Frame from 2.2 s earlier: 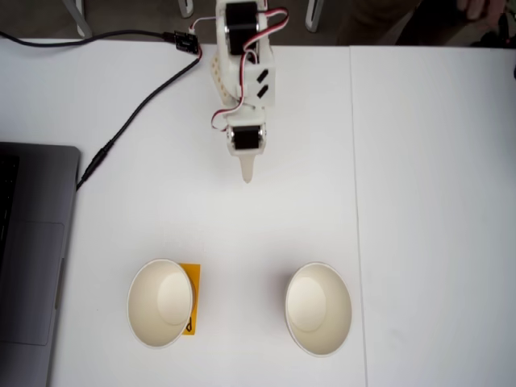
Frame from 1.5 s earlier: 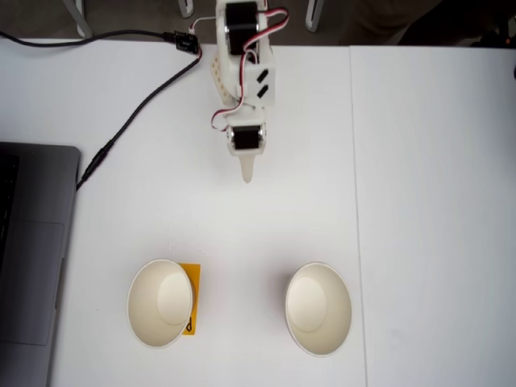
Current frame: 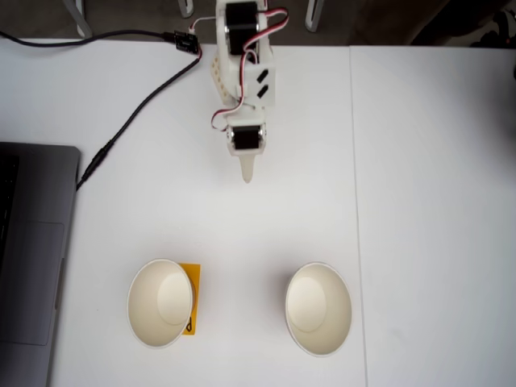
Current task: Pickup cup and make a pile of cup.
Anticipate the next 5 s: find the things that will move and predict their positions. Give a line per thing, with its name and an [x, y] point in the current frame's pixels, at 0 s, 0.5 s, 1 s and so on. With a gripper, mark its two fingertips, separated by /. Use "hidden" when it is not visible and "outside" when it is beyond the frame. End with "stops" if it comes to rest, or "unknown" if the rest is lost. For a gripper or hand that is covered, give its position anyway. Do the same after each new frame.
white robot gripper: [248, 181]/[248, 178] [248, 181]/[248, 178] [248, 188]/[248, 185] [228, 218]/[228, 213] [192, 262]/[198, 239] [169, 294]/[182, 251] [159, 296]/[174, 246] [160, 295]/[174, 243] [157, 305]/[172, 251] [160, 306]/[174, 253] [161, 309]/[174, 257]

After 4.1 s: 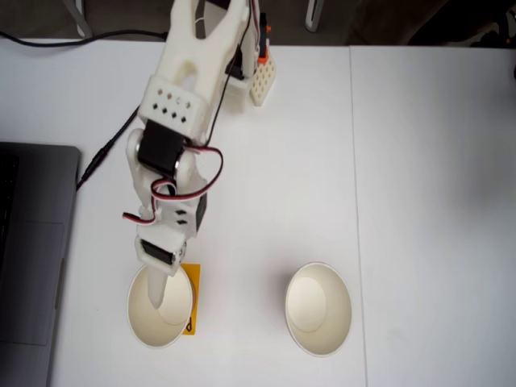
brown paper cup with yellow note: [161, 303] [161, 303] [161, 303] [161, 303] [161, 303] [162, 301] [165, 291] [160, 294] [158, 296] [204, 288] [249, 280]
white robot gripper: [156, 307]/[172, 253] [160, 305]/[174, 253] [160, 312]/[174, 259] [160, 316]/[173, 263] [164, 307]/[173, 264] [169, 291]/[173, 265] [172, 270]/[173, 265] [167, 271]/[169, 266] [166, 268]/[168, 263] [208, 254]/[209, 249] [250, 240]/[250, 235]

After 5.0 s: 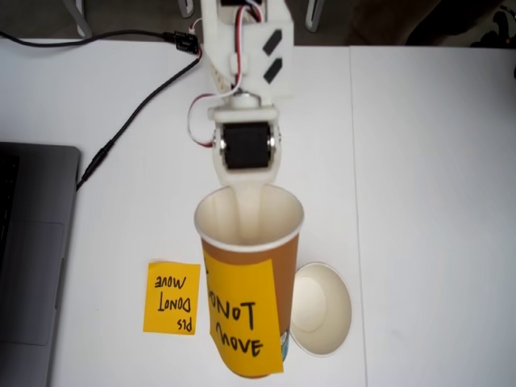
brown paper cup with yellow note: [249, 280] [315, 246] [337, 244] [350, 281] [330, 257] [335, 271] [337, 274] [332, 269] [328, 267] [329, 273] [331, 280]
white robot gripper: [250, 240]/[250, 235] [307, 211]/[306, 206] [324, 210]/[322, 205] [337, 248]/[335, 242] [318, 232]/[317, 227] [322, 246]/[321, 241] [323, 249]/[322, 244] [318, 245]/[317, 240] [315, 244]/[314, 239] [317, 250]/[316, 245] [318, 257]/[317, 252]

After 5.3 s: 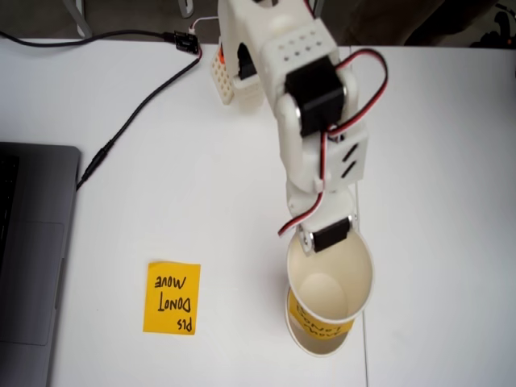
brown paper cup with yellow note: [330, 281] [326, 296] [322, 310] [321, 309] stops
white robot gripper: [317, 258]/[316, 253] [323, 279]/[316, 254] [329, 300]/[316, 254] [308, 297]/[298, 250] [272, 302]/[269, 255] [256, 288]/[255, 241] [248, 274]/[247, 228] [243, 267]/[243, 222] [243, 254]/[243, 219] [243, 240]/[243, 219] [243, 226]/[243, 220]

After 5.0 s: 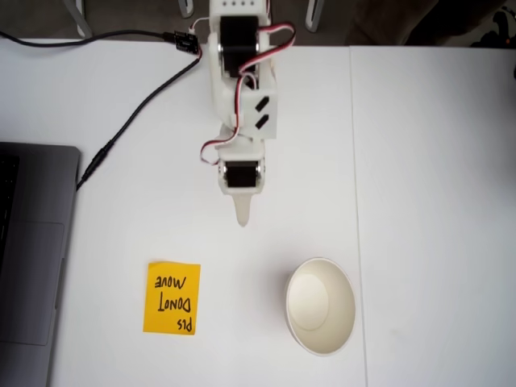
white robot gripper: [243, 226]/[243, 220] [243, 213]/[243, 208] [243, 204]/[243, 200] [243, 198]/[243, 194] [242, 197]/[242, 193] [241, 194]/[241, 190] [241, 192]/[241, 188] stops

